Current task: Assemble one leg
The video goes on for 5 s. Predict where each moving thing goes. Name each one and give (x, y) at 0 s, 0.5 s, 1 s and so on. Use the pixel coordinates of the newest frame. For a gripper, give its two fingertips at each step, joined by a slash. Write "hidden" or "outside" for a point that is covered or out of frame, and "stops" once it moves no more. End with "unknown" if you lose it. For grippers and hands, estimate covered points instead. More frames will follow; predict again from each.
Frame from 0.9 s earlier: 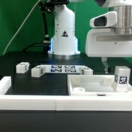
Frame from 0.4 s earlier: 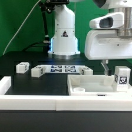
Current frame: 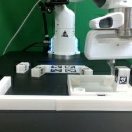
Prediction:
gripper: (115, 75)/(130, 75) (116, 74)/(127, 75) (116, 74)/(125, 76) (121, 73)/(124, 75) (122, 73)/(122, 76) (118, 72)/(126, 78) (114, 72)/outside (111, 74)/outside (116, 74)/(129, 75) (116, 75)/(127, 76) (118, 75)/(125, 77)

